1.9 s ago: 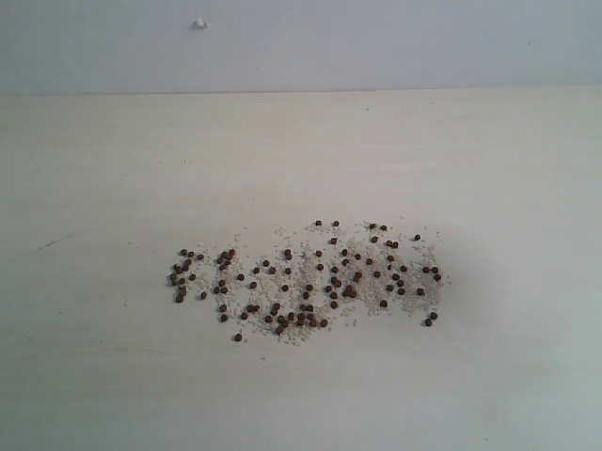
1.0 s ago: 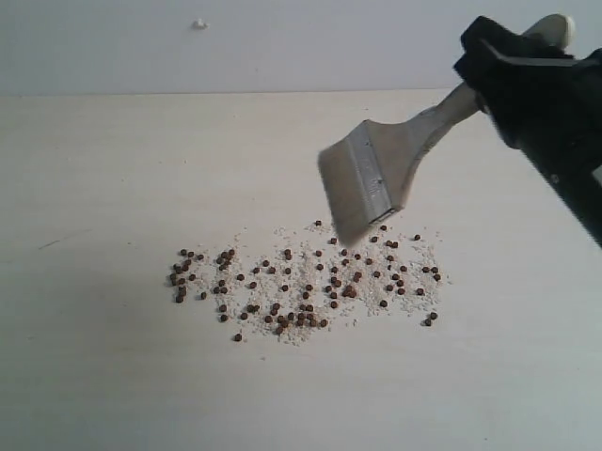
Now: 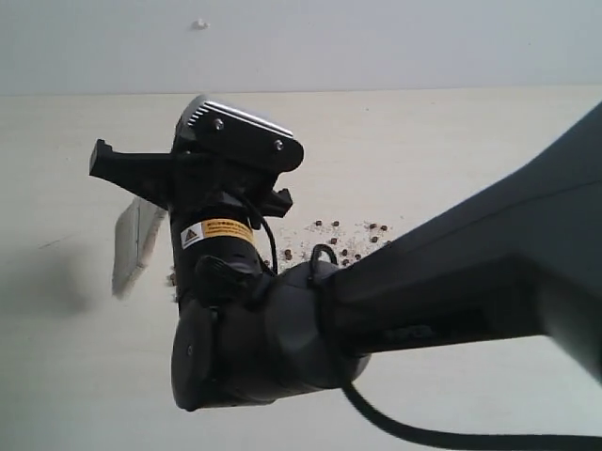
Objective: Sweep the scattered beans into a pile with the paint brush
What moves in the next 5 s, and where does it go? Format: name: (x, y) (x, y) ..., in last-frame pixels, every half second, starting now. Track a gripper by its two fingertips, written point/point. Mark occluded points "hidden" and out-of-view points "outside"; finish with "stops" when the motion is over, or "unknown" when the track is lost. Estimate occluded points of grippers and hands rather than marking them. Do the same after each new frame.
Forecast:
wooden paint brush: (152, 221) hidden hidden hidden (247, 288) (320, 287) (327, 277) (383, 255) (473, 225) hidden (386, 244)
brown beans and white grains: (309, 280) (318, 280) (330, 280) hidden (342, 280) (356, 279) (358, 278) (359, 278) (359, 278) (359, 278) (343, 278)
robot's right gripper: (183, 122)/(193, 125) (250, 140)/(260, 141) (278, 126)/(287, 125) (250, 52)/(262, 53) (268, 183)/(278, 184) (318, 177)/(329, 177) (321, 174)/(332, 173) (348, 89)/(360, 90) (465, 87)/(479, 85) (466, 154)/(478, 152) (396, 141)/(406, 142)

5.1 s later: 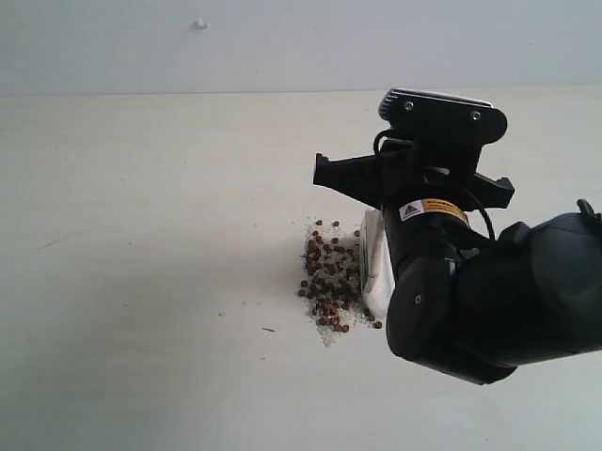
wooden paint brush: (386, 244) (400, 216) (499, 203) (497, 183) (418, 192) (366, 190) (362, 182) (353, 163) (344, 144) (344, 148) (344, 166)
robot's right gripper: (388, 138)/(398, 139) (404, 109)/(415, 110) (513, 84)/(526, 84) (514, 79)/(525, 79) (403, 99)/(412, 97) (353, 103)/(361, 102) (366, 82)/(374, 81) (354, 47)/(362, 44) (310, 49)/(313, 45) (305, 83)/(306, 78) (286, 115)/(287, 112)

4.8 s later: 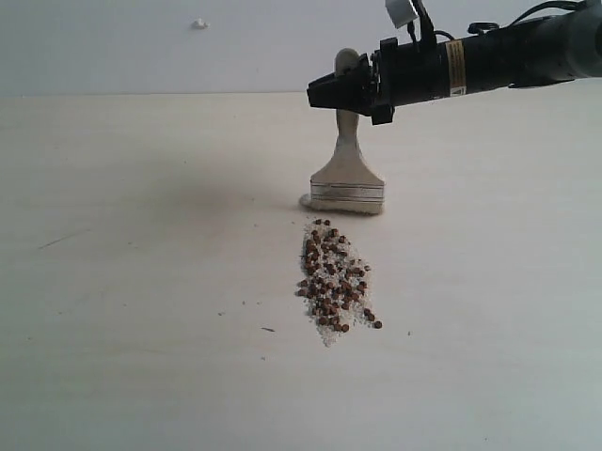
wooden paint brush: (347, 158) (338, 179) (335, 197) (357, 204) (363, 238) (346, 289) (333, 280) (325, 247) (323, 234) (315, 218) (306, 203)
brown beans and white grains: (334, 281) (333, 290) (332, 297) (332, 296) (332, 296) (332, 296) (332, 291) (331, 282) stops
robot's right gripper: (305, 100)/(306, 97) (280, 124)/(281, 122) (280, 108)/(281, 106) (304, 37)/(305, 34) (305, 157)/(306, 152) (284, 212)/(284, 206) (273, 197)/(274, 192) (266, 175)/(267, 170) (291, 117)/(292, 114) (360, 64)/(367, 67) (309, 91)/(319, 94)

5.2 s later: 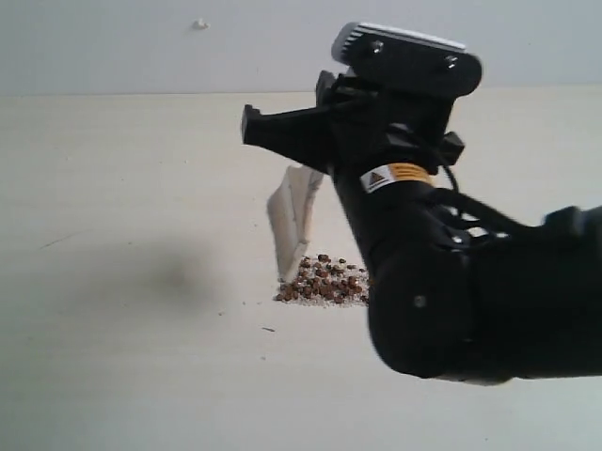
wooden paint brush: (303, 197) (388, 197) (473, 197) (558, 197) (515, 174) (433, 225) (506, 163) (500, 205) (476, 273) (463, 301) (459, 302)
robot's right gripper: (322, 82)/(333, 84) (587, 82)/(599, 85) outside (593, 61)/outside (524, 54)/(536, 54) (440, 113)/(451, 113) (502, 20)/(514, 18) (473, 87)/(480, 87) (405, 188)/(408, 190) (413, 198)/(417, 199) (427, 185)/(450, 189)

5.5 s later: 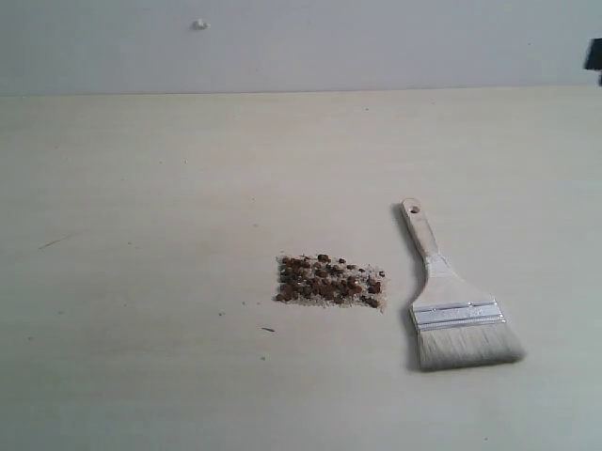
robot's right gripper: (593, 72)/(594, 72) outside outside outside stops

